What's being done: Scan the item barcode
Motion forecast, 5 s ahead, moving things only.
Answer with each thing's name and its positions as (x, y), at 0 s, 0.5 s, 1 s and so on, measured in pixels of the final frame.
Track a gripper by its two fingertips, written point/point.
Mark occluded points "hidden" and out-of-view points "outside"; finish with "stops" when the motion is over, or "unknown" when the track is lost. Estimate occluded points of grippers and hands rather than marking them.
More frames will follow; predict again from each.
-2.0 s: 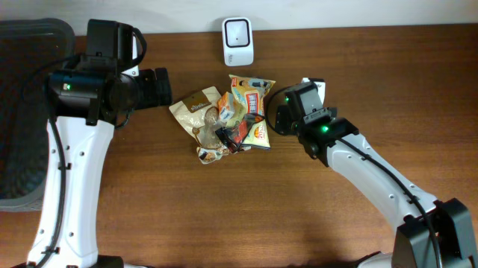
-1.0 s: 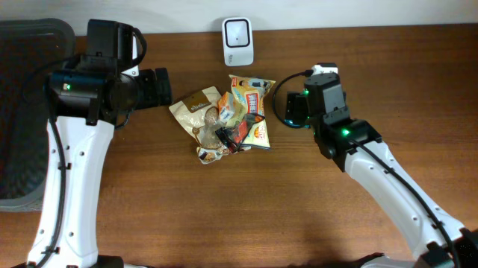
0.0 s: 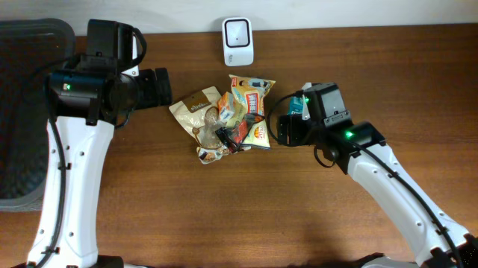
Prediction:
blue mouthwash bottle: (300, 107) (300, 107) (300, 107) (300, 107) (300, 107) (300, 107) (300, 107) (300, 107) (300, 107) (300, 107) (293, 99)
robot's right gripper: (279, 125)/(314, 123) (281, 132)/(316, 130) (283, 131)/(318, 131) (278, 126)/(313, 126) (278, 118)/(312, 116) (295, 93)/(324, 94) (297, 94)/(317, 95) (298, 95)/(314, 95) (301, 94)/(312, 95) (302, 94)/(310, 94) (306, 101)/(314, 101)

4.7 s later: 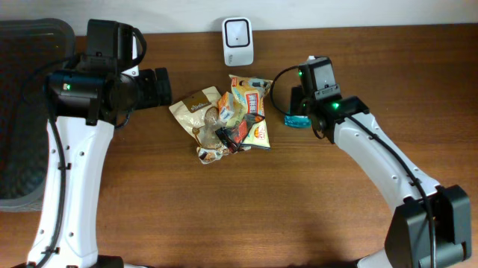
blue mouthwash bottle: (300, 107) (288, 94) (275, 81) (256, 54) (230, 40) (233, 32) (232, 25) (235, 23) (244, 25) (327, 43) (427, 64)
robot's right gripper: (303, 95)/(311, 96) (300, 92)/(308, 92) (283, 63)/(289, 63) (264, 29)/(270, 29) (243, 25)/(248, 29) (257, 25)/(259, 31) (258, 23)/(258, 29) (260, 19)/(261, 25) (269, 18)/(270, 24) (338, 0)/(340, 6) (455, 50)/(459, 55)

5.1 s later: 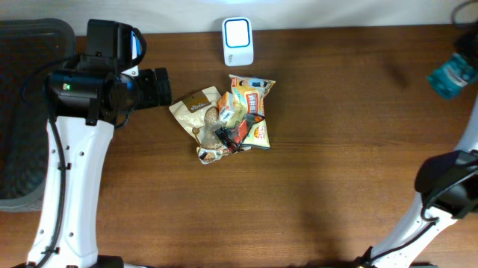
blue mouthwash bottle: (453, 74) (477, 130) hidden hidden hidden hidden hidden hidden hidden hidden hidden
yellow snack bag: (251, 112) (251, 112) (251, 112) (251, 112) (251, 112) (251, 112) (251, 112) (253, 112) (272, 113) (301, 116) (311, 117)
red and black packet: (239, 132) (239, 132) (239, 132) (239, 132) (239, 132) (239, 132) (239, 132) (240, 132) (249, 133) (262, 136) (263, 136)
robot's right gripper: (475, 57)/outside outside outside outside outside (312, 43)/(345, 56) (261, 83)/(285, 84) (255, 103)/(272, 103) (280, 115)/(280, 115) (312, 106)/(313, 106) (310, 104)/(331, 105)

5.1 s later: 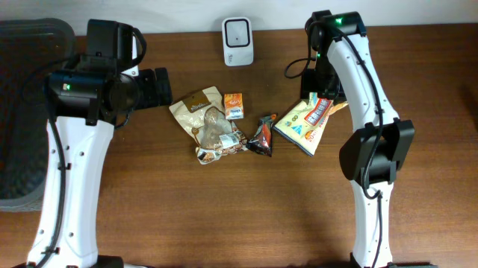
red and black packet: (263, 136) (263, 136) (263, 136) (263, 136) (263, 136) (264, 138) (264, 138) (264, 141) (262, 108) (243, 66) (227, 35)
robot's right gripper: (310, 104)/(333, 105) (305, 104)/(310, 105) (257, 121)/(281, 119) (258, 130)/(280, 130) (255, 125)/(274, 127) (261, 130)/(275, 131) (261, 131)/(275, 132) (266, 131)/(272, 132) (263, 97)/(271, 98) (243, 45)/(251, 46) (235, 16)/(242, 21)

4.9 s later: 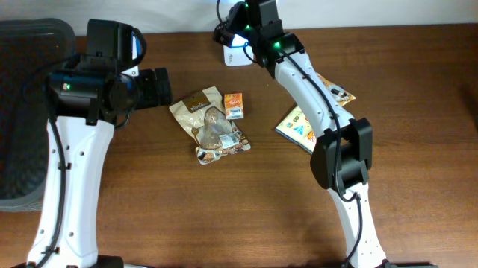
red and black packet: (227, 33) (229, 43) (230, 45) (231, 48) (252, 97) (252, 97) (252, 97) (253, 101) (251, 97) (249, 92) (249, 92)
small orange box: (234, 106) (234, 106) (234, 106) (234, 106) (237, 110) (237, 110) (237, 110) (231, 108) (227, 105) (225, 104) (223, 103)
robot's right gripper: (234, 14)/(242, 19) (240, 27)/(245, 34) (251, 29)/(254, 38) (243, 36)/(247, 44) (264, 29)/(269, 36) (232, 79)/(254, 71) (237, 98)/(256, 87) (246, 98)/(255, 93) (244, 68)/(247, 67) (243, 77)/(256, 73) (245, 96)/(253, 93)

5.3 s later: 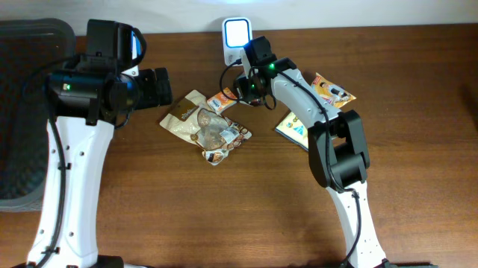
yellow snack bag: (314, 115) (314, 115) (314, 115) (314, 115) (314, 115) (314, 115) (314, 115) (314, 116) (315, 117) (303, 131) (301, 134)
red and black packet: (249, 92) (250, 92) hidden hidden hidden (460, 97) (467, 116) stops
robot's right gripper: (250, 91)/(252, 91) (249, 75)/(249, 75) (251, 23)/(251, 23) (270, 30)/(270, 30) (423, 47)/(423, 47) outside (477, 98)/outside (365, 70)/(385, 83) (324, 112)/(330, 113) (313, 135)/(315, 135) (307, 114)/(316, 114)

